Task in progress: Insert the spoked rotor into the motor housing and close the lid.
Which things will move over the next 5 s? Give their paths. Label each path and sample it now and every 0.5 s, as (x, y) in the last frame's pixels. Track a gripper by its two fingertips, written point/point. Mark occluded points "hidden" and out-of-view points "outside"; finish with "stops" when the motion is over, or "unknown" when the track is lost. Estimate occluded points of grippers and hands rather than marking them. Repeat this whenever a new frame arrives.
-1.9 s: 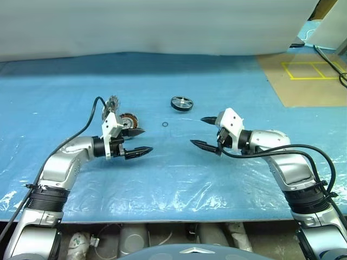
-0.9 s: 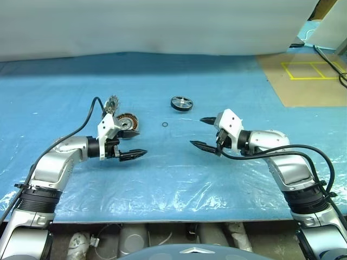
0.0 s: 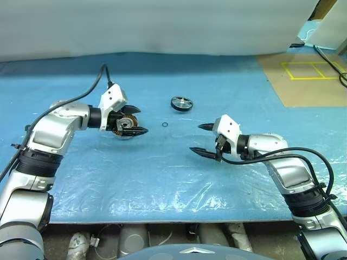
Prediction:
motor housing with lid: (121, 118) (123, 118) (123, 118) (124, 118) (126, 118) (126, 118) (125, 118) (125, 118) (128, 119) (145, 137) (157, 143)
small black ring: (165, 124) (166, 125) (166, 125) (168, 125) (170, 125) (170, 126) (169, 126) (170, 126) (171, 127) stops
spoked rotor: (182, 103) (183, 104) (183, 104) (185, 105) (187, 106) (187, 106) (187, 106) (187, 106) (188, 107) stops
left gripper: (141, 111)/(149, 131) (132, 120)/(132, 138) (126, 123)/(124, 144) (131, 124)/(128, 146) (133, 124)/(130, 145) (134, 124)/(132, 143) (130, 124)/(127, 145) (131, 126)/(129, 146) (134, 129)/(131, 142) (150, 145)/(144, 161) (159, 151)/(152, 166)
right gripper: (198, 126)/(189, 148) (197, 127)/(188, 147) (196, 129)/(186, 150) (196, 129)/(186, 150) (197, 131)/(187, 152) (198, 134)/(187, 154) stops

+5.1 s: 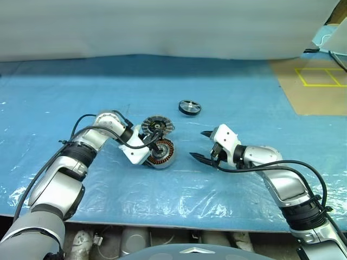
motor housing with lid: (159, 144) (163, 149) (167, 153) (165, 152) (163, 152) (162, 152) (162, 152) (161, 151) (162, 151) (158, 153) (152, 155)
small black ring: (172, 128) hidden (172, 128) hidden hidden hidden hidden hidden hidden hidden (155, 127)
spoked rotor: (190, 107) (190, 107) (190, 107) (189, 107) (186, 107) (184, 107) (184, 107) (184, 107) (185, 107) (181, 107) (176, 107)
left gripper: (160, 152)/(153, 166) (163, 156)/(153, 170) (165, 157)/(150, 172) (151, 136)/(144, 156) (138, 128)/(141, 149) (139, 136)/(145, 155) (134, 133)/(142, 152) (134, 133)/(142, 152) (134, 132)/(142, 151) (133, 133)/(140, 151) (131, 134)/(138, 152)
right gripper: (200, 133)/(189, 153) (201, 133)/(190, 153) (201, 133)/(189, 154) (204, 131)/(192, 148) (203, 125)/(191, 140) (183, 124)/(175, 142) (170, 123)/(164, 143) (168, 126)/(165, 141) (175, 128)/(174, 132) (170, 123)/(168, 134) (164, 117)/(159, 139)

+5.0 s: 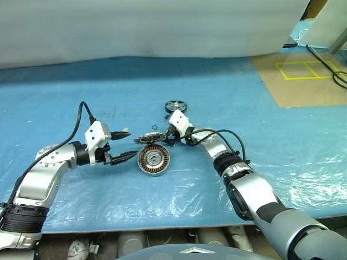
small black ring: (155, 127) (154, 128) (153, 128) (167, 131) (185, 136) (196, 141) (197, 143) (200, 144) (202, 145) stops
spoked rotor: (176, 107) (175, 107) (175, 107) (177, 107) (180, 107) (184, 108) stops
left gripper: (131, 134)/(138, 152) (131, 133)/(138, 152) (131, 133)/(138, 152) (136, 140)/(141, 160) (142, 148)/(144, 170) (148, 158)/(146, 181) (139, 171)/(137, 196) (144, 168)/(138, 191) (149, 166)/(139, 187) (155, 161)/(142, 181) (145, 157)/(135, 178)
right gripper: (164, 117)/(159, 139) (159, 120)/(154, 136) (155, 123)/(148, 133) (168, 127)/(163, 136) (186, 132)/(182, 139) (196, 136)/(193, 144) (197, 139)/(194, 146) (199, 140)/(196, 147) (201, 141)/(199, 148) stops

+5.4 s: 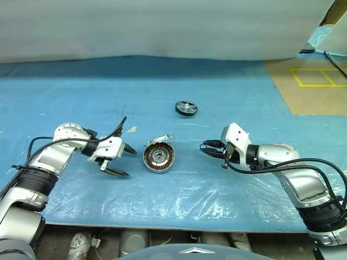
small black ring: (203, 146) (202, 148) (203, 148) (203, 148) (203, 149) (202, 149) (188, 148) (171, 148) (159, 153) stops
left gripper: (137, 154)/(130, 175) (140, 151)/(132, 173) (145, 150)/(137, 171) (148, 148)/(140, 170) (150, 147)/(143, 168) (144, 153)/(137, 176) (141, 156)/(139, 179) (138, 157)/(141, 178) (138, 157)/(142, 178) stops
right gripper: (202, 142)/(200, 149) (202, 144)/(199, 150) (202, 144)/(199, 150) (202, 144)/(200, 151) (203, 145)/(200, 152) (201, 145)/(199, 152) (188, 144)/(185, 151) (171, 144)/(168, 151) (158, 150)/(157, 156) stops

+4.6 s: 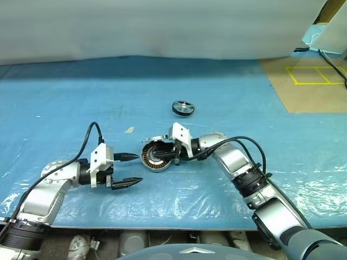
left gripper: (140, 157)/(143, 179) (140, 155)/(144, 177) (140, 155)/(144, 177) (140, 155)/(144, 177) (140, 155)/(144, 177) (140, 156)/(143, 178) (139, 157)/(143, 179) (138, 158)/(142, 179) (139, 159)/(143, 180) (143, 147)/(147, 168) (151, 158)/(151, 166)
right gripper: (155, 151)/(153, 157) (157, 150)/(155, 156) (156, 151)/(155, 157) (156, 151)/(155, 157) (157, 143)/(155, 159) (161, 145)/(161, 147) (156, 150)/(156, 152) (156, 152)/(157, 155) (154, 153)/(155, 155) (167, 146)/(167, 148) (175, 145)/(175, 147)

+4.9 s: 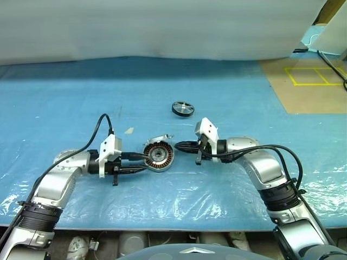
motor housing with lid: (158, 154) (158, 154) (158, 154) (156, 150) (156, 145) (157, 143) stops
left gripper: (149, 157)/(149, 166) (161, 161)/(161, 164) (160, 160)/(160, 162) (159, 159)/(159, 161) (158, 158)/(158, 160) (158, 152)/(158, 154) (155, 145)/(155, 147) (149, 141)/(149, 143) (142, 137)/(142, 139) (140, 131)/(140, 133) (140, 122)/(140, 125)
right gripper: (175, 145)/(175, 147) (175, 145)/(175, 147) (162, 140)/(162, 143) (147, 133)/(147, 136) (146, 125)/(146, 127) (150, 119)/(150, 121) (158, 115)/(157, 119) (171, 105)/(165, 112) (183, 94)/(173, 106) (184, 92)/(174, 105) (184, 102)/(177, 114)

